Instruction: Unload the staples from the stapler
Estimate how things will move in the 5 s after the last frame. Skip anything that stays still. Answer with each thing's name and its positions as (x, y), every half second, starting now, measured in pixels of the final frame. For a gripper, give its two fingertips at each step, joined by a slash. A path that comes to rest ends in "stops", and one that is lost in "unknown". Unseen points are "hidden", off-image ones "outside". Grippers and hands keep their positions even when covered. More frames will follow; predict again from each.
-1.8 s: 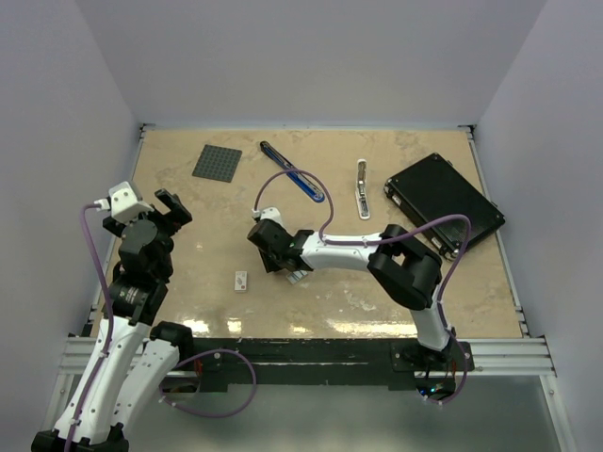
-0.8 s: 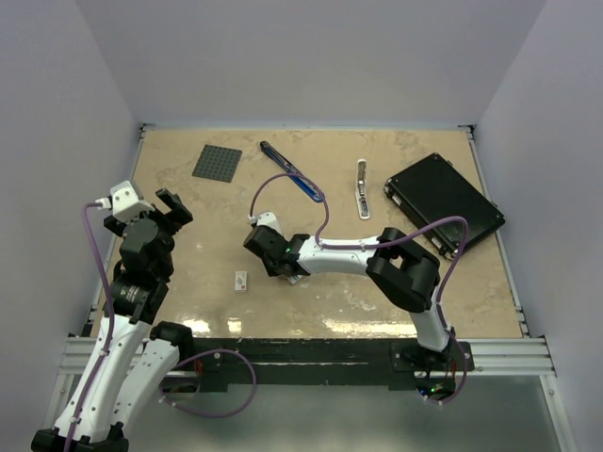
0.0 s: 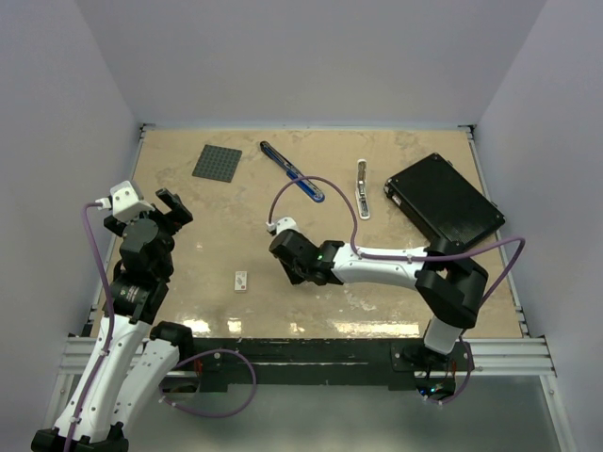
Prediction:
robot's left gripper: (142, 212)/(176, 195) (143, 212)/(176, 195) (143, 212)/(176, 195) (143, 212)/(176, 195) (143, 212)/(176, 195) (143, 212)/(176, 195) (143, 212)/(177, 195) (177, 217)/(208, 208) (209, 252)/(224, 247) (222, 273)/(222, 273) (229, 281)/(229, 281)
robot's right gripper: (291, 272)/(294, 270) (288, 274)/(292, 271) (289, 276)/(293, 273) (289, 276)/(293, 273) (289, 277)/(293, 274) (288, 275)/(293, 271) (283, 272)/(295, 263) (286, 251)/(316, 238) (291, 250)/(321, 237) stops

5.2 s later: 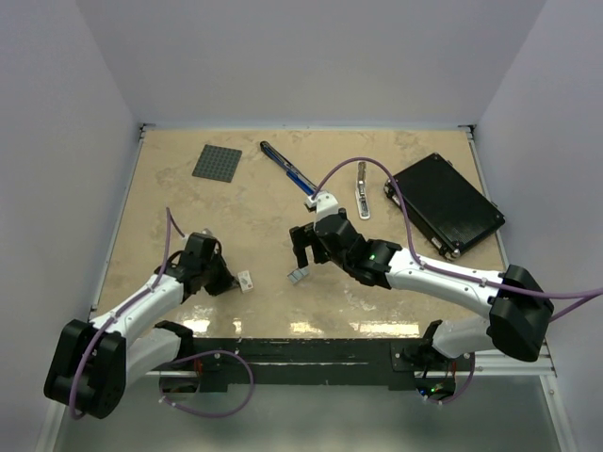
robot's left gripper: (237, 284)/(237, 284) (251, 292)/(251, 292) (231, 235)/(245, 230) (178, 224)/(211, 219) (171, 223)/(205, 218) (172, 223)/(206, 218) (173, 224)/(206, 219) (177, 225)/(209, 221) (191, 230)/(222, 228) (188, 236)/(215, 230) (185, 230)/(213, 223)
robot's right gripper: (295, 249)/(325, 235) (296, 249)/(326, 239) (296, 257)/(321, 264) (291, 261)/(311, 272) (291, 268)/(309, 280) (295, 273)/(308, 281) (297, 271)/(307, 275) (295, 282)/(306, 278) (283, 281)/(302, 267) (282, 278)/(303, 280) (282, 270)/(303, 277)

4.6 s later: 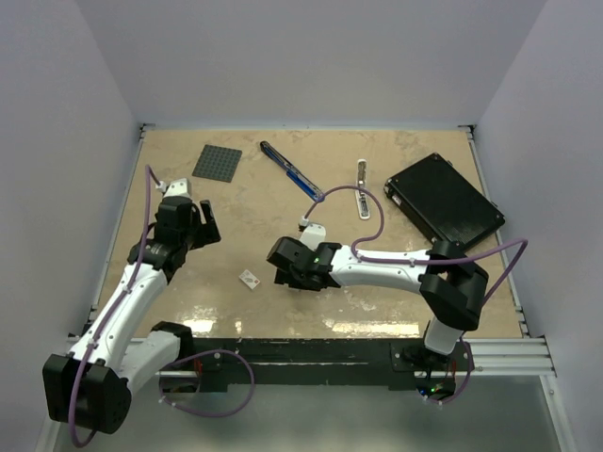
robot's left gripper: (188, 235)/(215, 229) (185, 230)/(213, 223) (185, 230)/(213, 224) (185, 230)/(213, 224) (185, 232)/(213, 225) (185, 232)/(213, 225) (186, 232)/(213, 226) (187, 234)/(214, 227) (209, 241)/(231, 237) (229, 262)/(238, 260) (233, 266)/(239, 265)
robot's right gripper: (282, 276)/(305, 280) (284, 273)/(305, 279) (287, 275)/(307, 281) (286, 274)/(304, 279) (292, 277)/(303, 279) (298, 278)/(306, 277) (290, 284)/(296, 278) (281, 300)/(288, 291) (275, 300)/(287, 284) (281, 292)/(295, 278) (286, 290)/(300, 277)

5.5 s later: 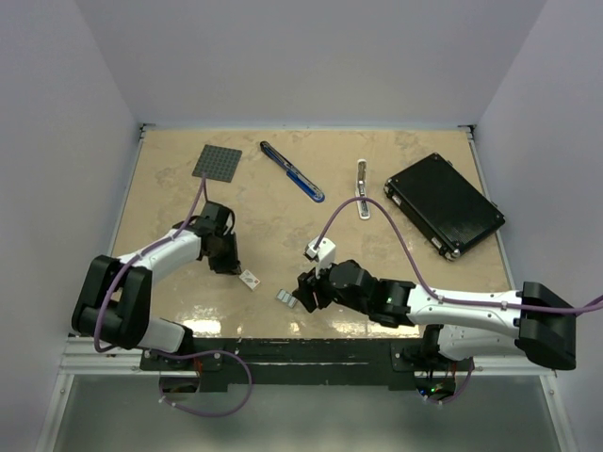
robot's left gripper: (236, 272)/(240, 271) (241, 283)/(245, 283) (234, 250)/(245, 248) (235, 258)/(247, 256) (233, 256)/(245, 254) (233, 267)/(243, 263) (227, 269)/(236, 265) (231, 269)/(239, 265) (236, 278)/(244, 274) stops
robot's right gripper: (293, 293)/(307, 280) (295, 296)/(308, 283) (286, 305)/(299, 290) (276, 301)/(287, 284) (282, 305)/(291, 289) (279, 302)/(285, 292) (280, 302)/(288, 289) (282, 304)/(289, 292) (281, 302)/(286, 295) (276, 299)/(280, 292) (274, 298)/(278, 291)

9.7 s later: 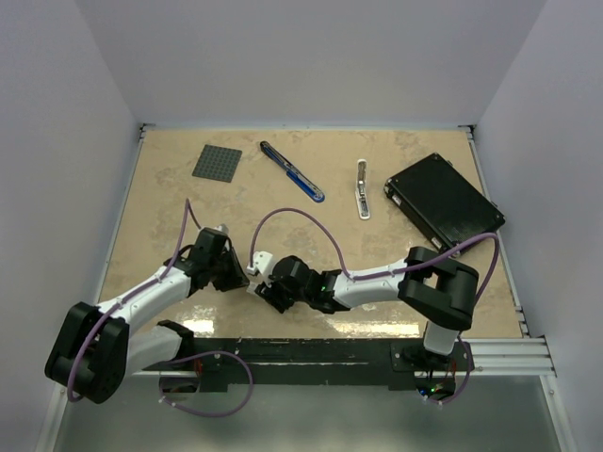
small white staple box sleeve: (257, 289) (258, 289) (258, 289) (258, 289) (259, 289) (262, 287) (266, 283) (267, 282) (267, 282) hidden hidden
robot's left gripper: (244, 283)/(248, 281) (237, 278)/(245, 275) (240, 279)/(245, 278) (243, 284)/(246, 283) (246, 285)/(249, 284) (250, 285)/(254, 284) (253, 284)/(256, 282) (239, 272)/(247, 269) (170, 223)/(202, 208) (165, 243)/(198, 229) (168, 244)/(200, 232)
robot's right gripper: (267, 300)/(274, 286) (272, 283)/(280, 275) (290, 298)/(292, 297) (285, 300)/(288, 299) (278, 296)/(281, 295) (277, 291)/(279, 290) (278, 281)/(282, 280) (276, 269)/(297, 264) (254, 279)/(284, 268) (254, 291)/(284, 277) (257, 291)/(281, 279)

